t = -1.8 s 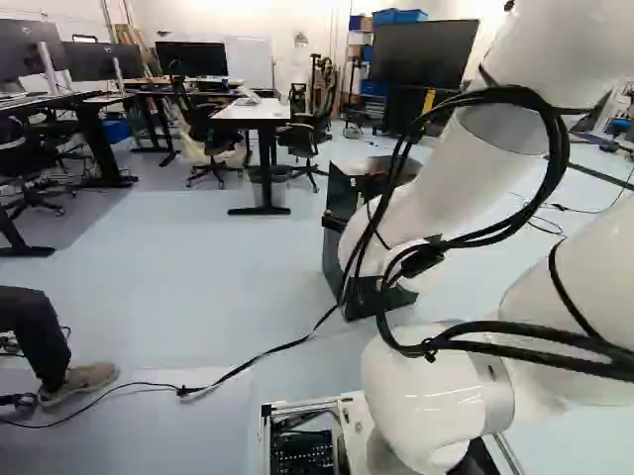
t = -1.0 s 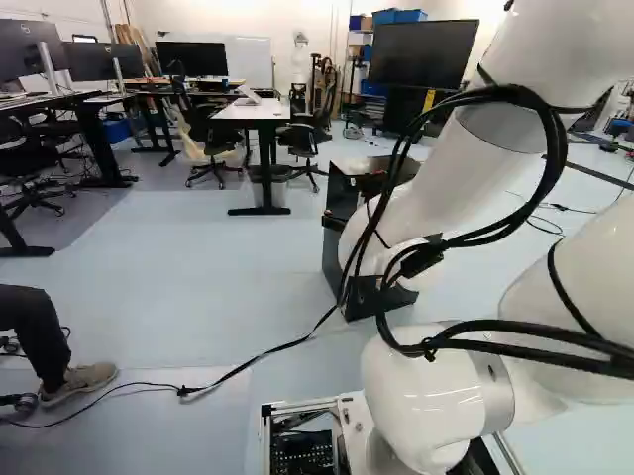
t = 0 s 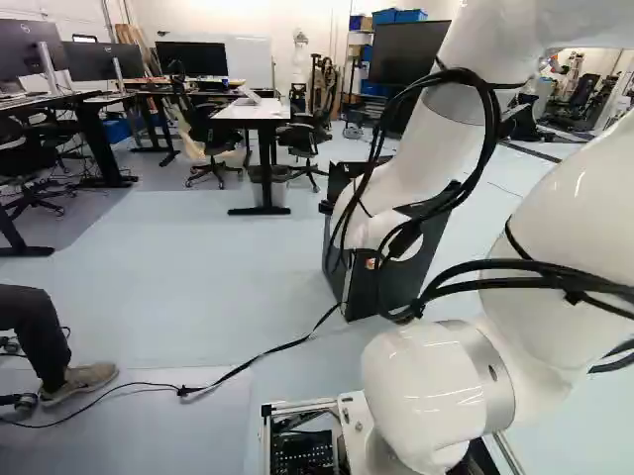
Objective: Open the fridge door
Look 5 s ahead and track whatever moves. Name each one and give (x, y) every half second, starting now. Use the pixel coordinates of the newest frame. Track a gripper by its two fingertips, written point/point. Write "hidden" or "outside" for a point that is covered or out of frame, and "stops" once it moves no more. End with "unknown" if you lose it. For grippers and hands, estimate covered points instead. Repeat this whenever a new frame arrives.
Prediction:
robot gripper: (382, 201)/(409, 181) (378, 197)/(404, 178) (372, 194)/(398, 175) (369, 196)/(393, 177) (369, 202)/(391, 182) (369, 208)/(388, 187) (369, 213)/(387, 191) stops

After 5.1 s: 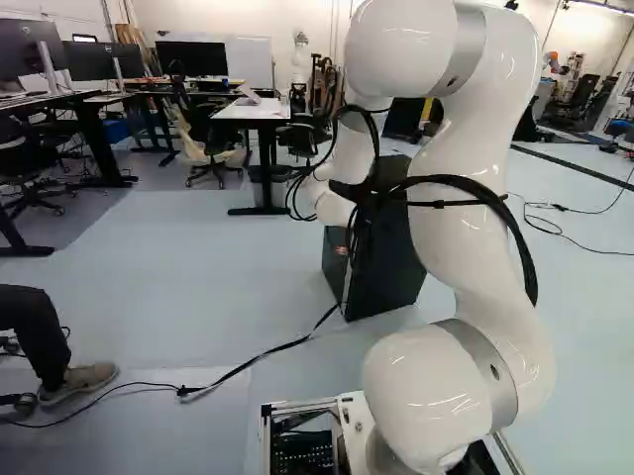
black mini fridge door: (398, 253) (398, 253) (398, 253) (400, 255) (408, 263) (419, 270) (430, 276) (436, 278) stops
long black cable: (190, 389) (190, 389) (190, 389) (190, 389) (192, 389) (195, 389) (200, 389) stops
robot gripper: (372, 216)/(388, 194) (381, 220)/(395, 197) (389, 225)/(402, 200) (401, 232)/(412, 205) (422, 253)/(433, 221) (435, 280)/(452, 242) (442, 302)/(465, 263) (452, 309)/(475, 270) (462, 316)/(484, 277) (464, 311)/(484, 273) (456, 293)/(474, 256)

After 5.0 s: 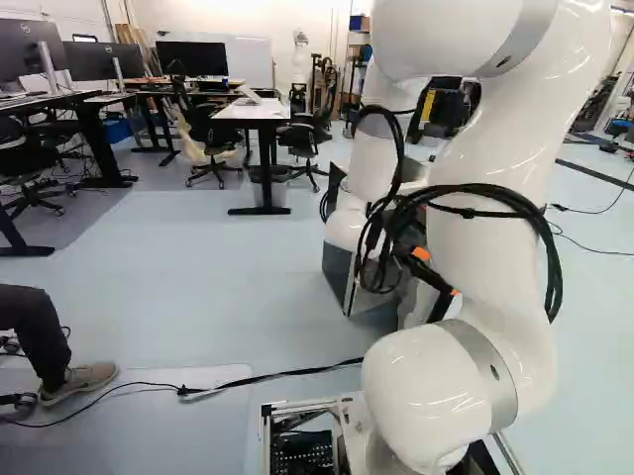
black mini fridge door: (437, 279) (437, 279) (437, 279) (440, 280) (451, 282) (462, 282) (472, 281) (481, 280) (485, 278) stops
long black cable: (203, 390) (203, 390) (203, 390) (204, 390) (210, 391) (219, 391) (229, 391) (239, 391) (247, 391) (251, 392) (254, 393)
robot gripper: (456, 293)/(474, 256) (446, 272)/(464, 238) (443, 256)/(461, 225) (451, 242)/(466, 215) (472, 236)/(484, 211) (492, 234)/(501, 210) (511, 232)/(518, 209) (527, 229)/(529, 206) (537, 225)/(535, 203) (541, 222)/(537, 201) (544, 222)/(539, 201)

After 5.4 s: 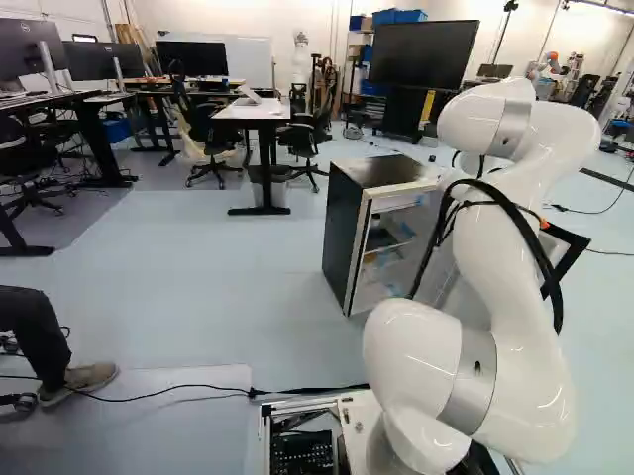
robot gripper: (546, 225)/(541, 203) (538, 227)/(535, 203) (527, 227)/(526, 202) (516, 226)/(517, 201) (505, 225)/(508, 199) (496, 224)/(501, 197) (492, 223)/(498, 195) (489, 219)/(495, 190) (484, 210)/(486, 181) (474, 198)/(468, 172) (447, 192)/(448, 169)

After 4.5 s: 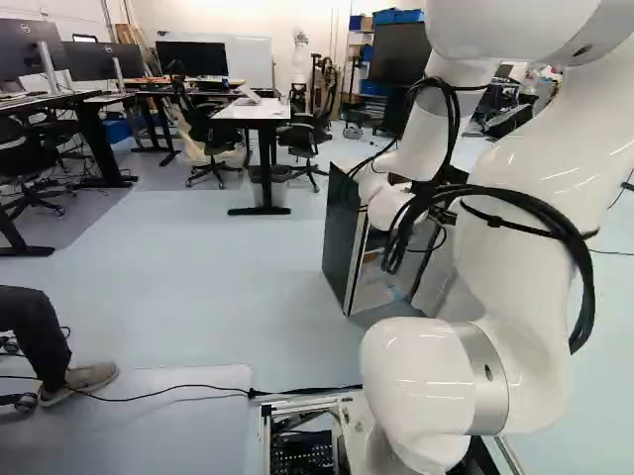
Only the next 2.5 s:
robot gripper: (474, 198)/(468, 172) (447, 192)/(448, 169) (421, 193)/(432, 172) (400, 203)/(423, 182) (391, 213)/(418, 191) (388, 216)/(416, 194)

